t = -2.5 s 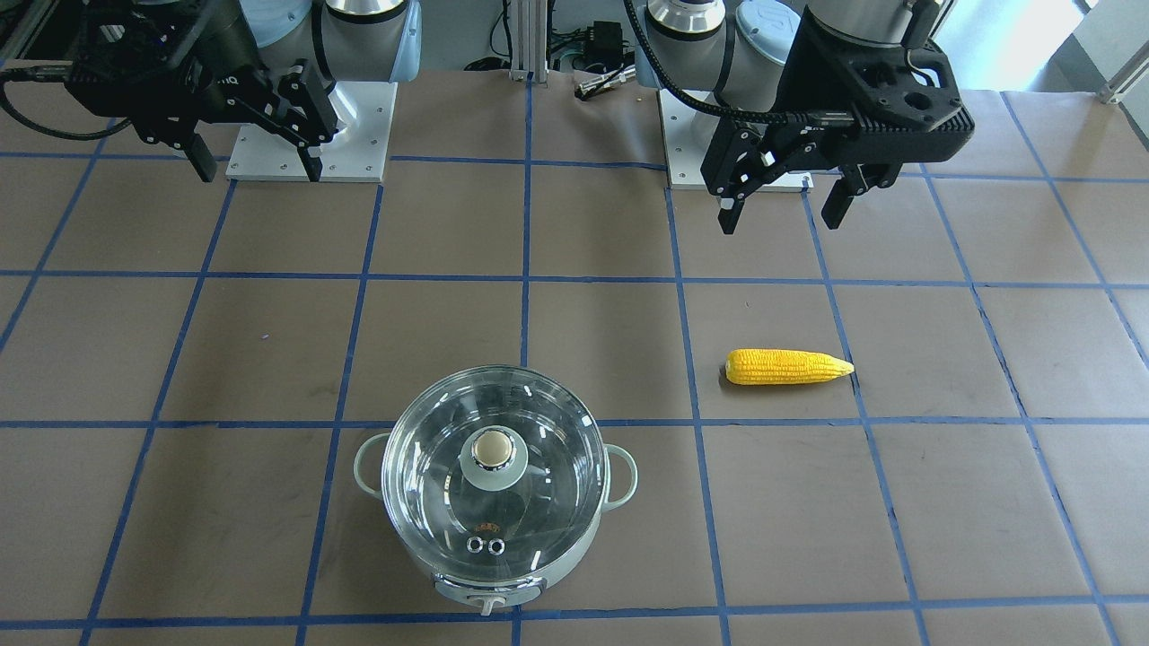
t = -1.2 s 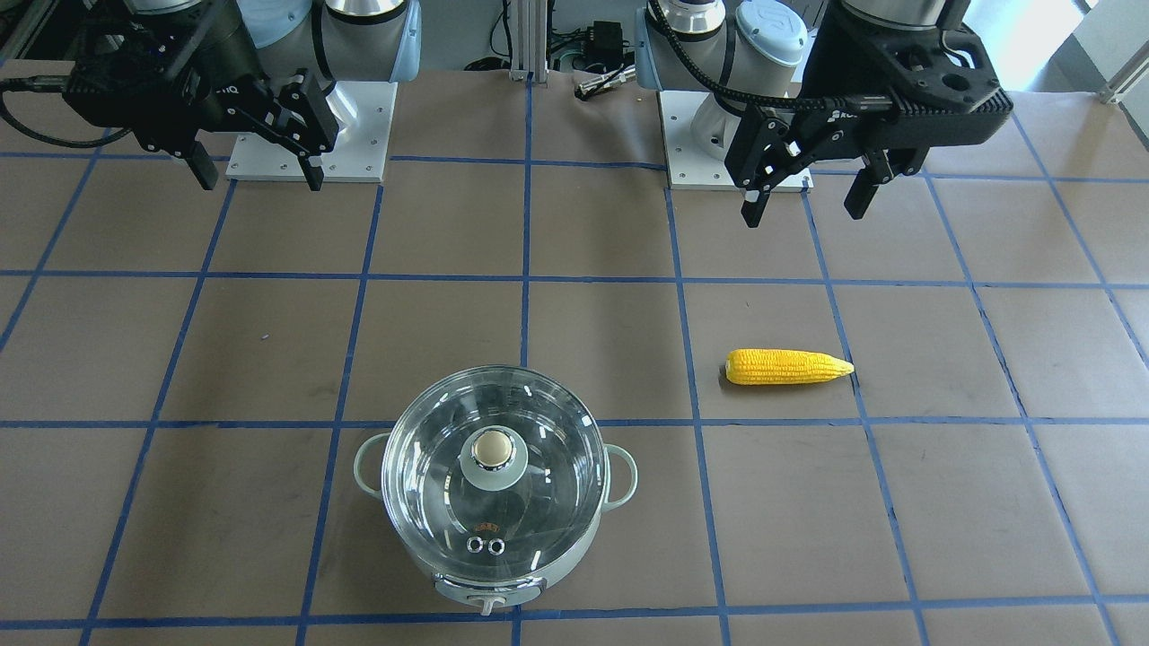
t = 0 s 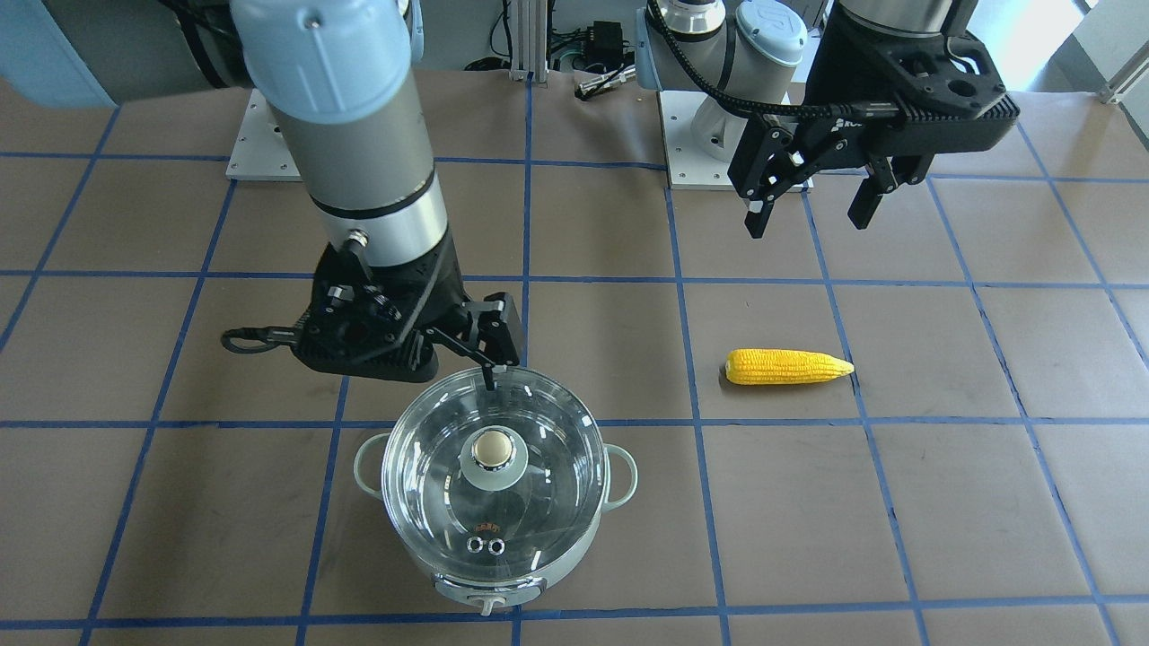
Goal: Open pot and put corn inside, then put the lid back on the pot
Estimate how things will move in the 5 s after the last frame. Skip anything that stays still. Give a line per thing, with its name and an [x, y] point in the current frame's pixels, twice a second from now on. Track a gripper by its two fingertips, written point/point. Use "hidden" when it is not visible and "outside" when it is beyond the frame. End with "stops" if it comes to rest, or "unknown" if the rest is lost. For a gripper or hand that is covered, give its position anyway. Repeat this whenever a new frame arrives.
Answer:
glass pot lid: [494, 468] [494, 468] [494, 468] [494, 468] [494, 468] [456, 423] [396, 352] [336, 281] [317, 255] [314, 245] [311, 235]
robot's left gripper: [849, 225]/[755, 234] [839, 229]/[748, 238] [839, 229]/[749, 240] [855, 232]/[770, 248] [852, 238]/[782, 268] [862, 244]/[802, 281] [852, 248]/[813, 299] [816, 251]/[799, 313] [810, 279]/[805, 339] [804, 319]/[806, 374] [790, 335]/[791, 389]
robot's right gripper: [515, 407]/[422, 395] [534, 459]/[448, 449] [533, 466]/[449, 456] [526, 469]/[455, 461] [516, 470]/[465, 464] [512, 468]/[467, 463] [451, 409]/[401, 405] [354, 275]/[300, 271] [331, 220]/[278, 216] stops

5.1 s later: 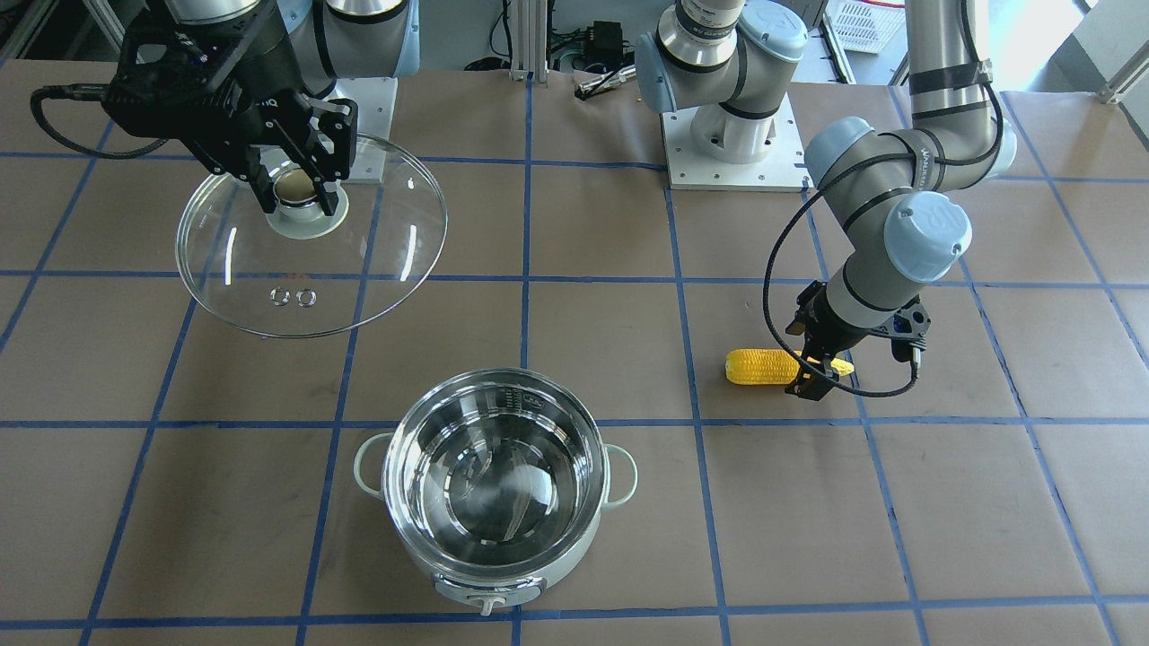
yellow corn cob: [786, 368] [785, 368] [784, 368] [771, 362] [734, 344] [698, 326] [652, 337] [595, 388] [537, 438] [521, 449] [505, 461]
robot's left gripper: [788, 338]/[789, 393] [776, 347]/[776, 398] [758, 361]/[758, 388] [757, 345]/[757, 366] [770, 320]/[773, 344] [683, 314]/[686, 339] [573, 324]/[572, 351] [530, 371]/[524, 399] [515, 427]/[506, 455] [485, 429]/[476, 457] [472, 450]/[462, 477]

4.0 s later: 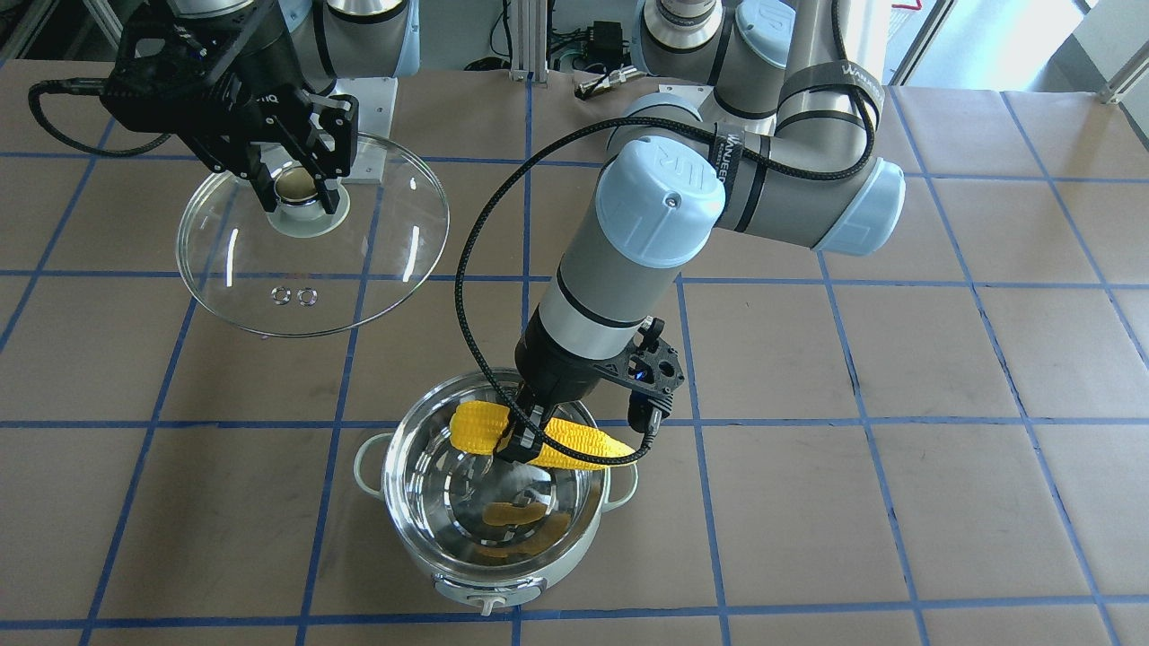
glass pot lid: [312, 233] [311, 233] [310, 233] [309, 233] [309, 233] [308, 234] [307, 235] [319, 268] [336, 315] [393, 364] [486, 416]
yellow corn cob: [537, 438] [521, 449] [505, 461] [494, 470] [497, 477] stops
robot's left gripper: [515, 427]/[506, 455] [485, 429]/[476, 457] [472, 450]/[462, 477] [468, 459]/[457, 486] [482, 436]/[462, 485] [486, 427]/[458, 489] [530, 398]/[477, 446] [719, 368]/[654, 404] [865, 282]/[782, 307] [874, 238]/[783, 253] [870, 227]/[778, 241]
robot's right gripper: [331, 212]/[278, 210] [330, 213]/[277, 211] [330, 214]/[276, 211] [328, 214]/[275, 211] [328, 214]/[275, 211] [327, 213]/[274, 211] [326, 213]/[272, 211] [326, 215]/[272, 213] [330, 256]/[276, 253] [430, 368]/[377, 366] [549, 422]/[502, 419]

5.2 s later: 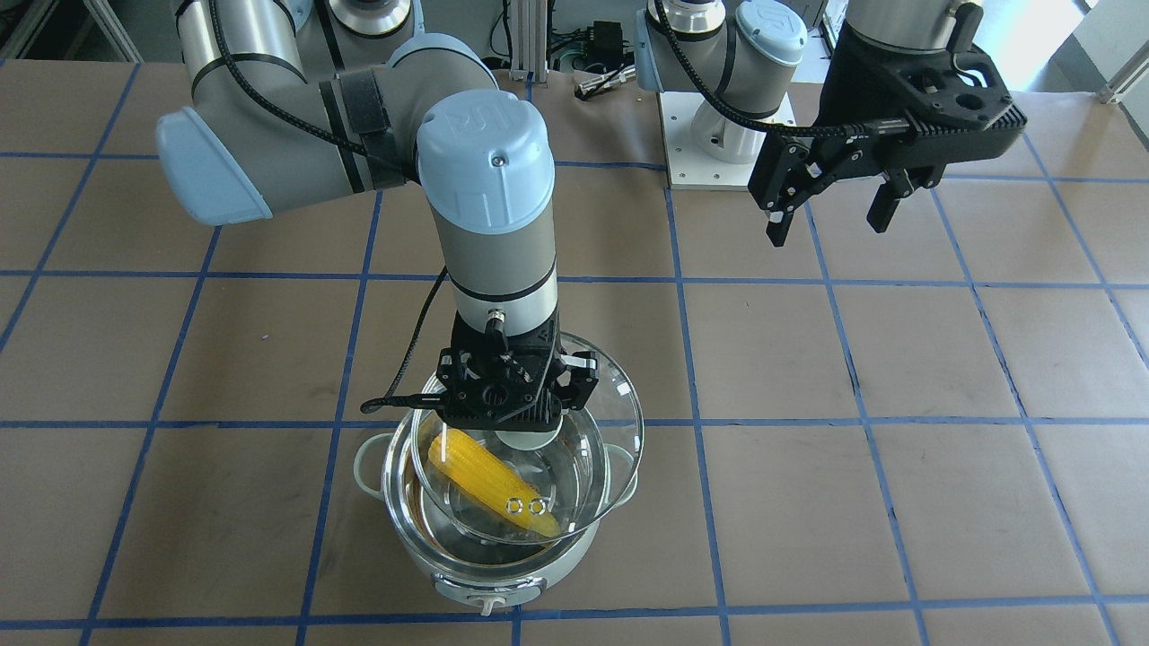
glass pot lid: [526, 438] [510, 446] [495, 454] [491, 461] stops
robot's right gripper: [544, 433]/[498, 430] [510, 453]/[464, 449] [507, 459]/[461, 455] [506, 465]/[460, 461] [521, 466]/[476, 463] stops

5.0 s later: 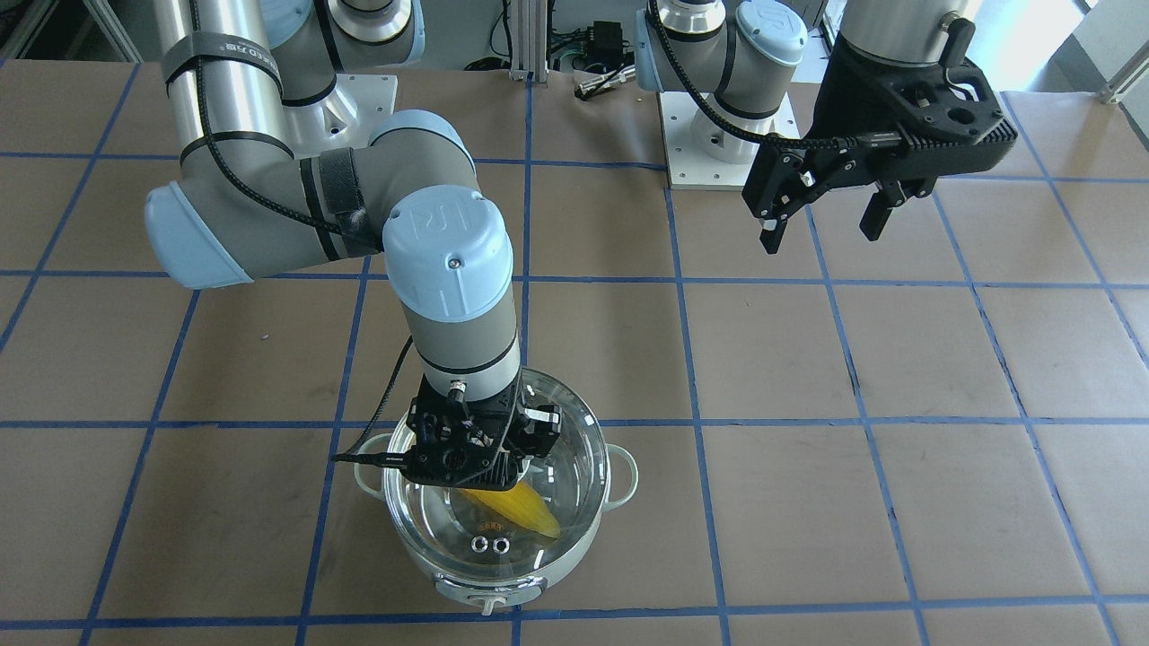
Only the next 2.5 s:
robot's left gripper: [863, 235]/[772, 247] [861, 238]/[771, 251] [861, 239]/[771, 252] [861, 241]/[771, 254] [860, 242]/[770, 256] [839, 244]/[750, 253]
robot's right gripper: [516, 468]/[472, 464] [517, 468]/[473, 464] [522, 465]/[460, 460] [445, 378]/[351, 374] [328, 238]/[230, 235] [320, 211]/[222, 208]

